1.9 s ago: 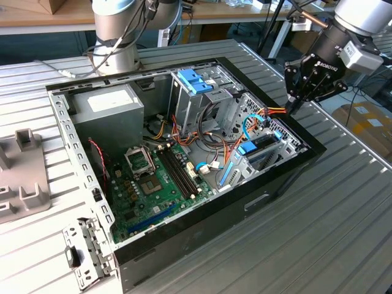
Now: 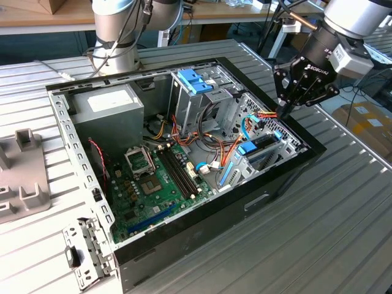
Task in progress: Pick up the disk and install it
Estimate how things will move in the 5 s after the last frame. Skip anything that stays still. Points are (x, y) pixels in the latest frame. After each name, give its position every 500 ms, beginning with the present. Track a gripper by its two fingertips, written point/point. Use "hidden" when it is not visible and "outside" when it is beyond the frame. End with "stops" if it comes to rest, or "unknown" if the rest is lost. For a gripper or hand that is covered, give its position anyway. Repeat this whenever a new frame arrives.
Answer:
black SATA power cable connector: (279, 116) (277, 117) (275, 118) (273, 118) (271, 119) (270, 120) (268, 121) (267, 122) (268, 124) stops
gripper: (280, 113)/(283, 113) (279, 113)/(281, 114) (277, 114)/(280, 115) (275, 115)/(278, 115) (273, 115)/(276, 116) (272, 116)/(275, 117) (270, 117)/(273, 118) (269, 118)/(272, 119) (270, 120)/(273, 121) stops

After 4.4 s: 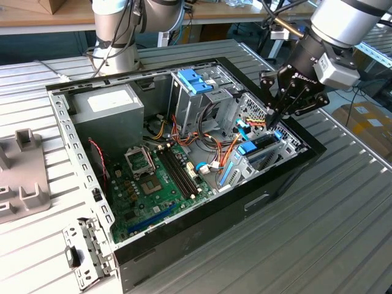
gripper: (270, 121)/(273, 122) (270, 122)/(273, 123) (270, 123)/(273, 124) (270, 124)/(273, 125) (270, 125)/(273, 126) (270, 126)/(273, 127) stops

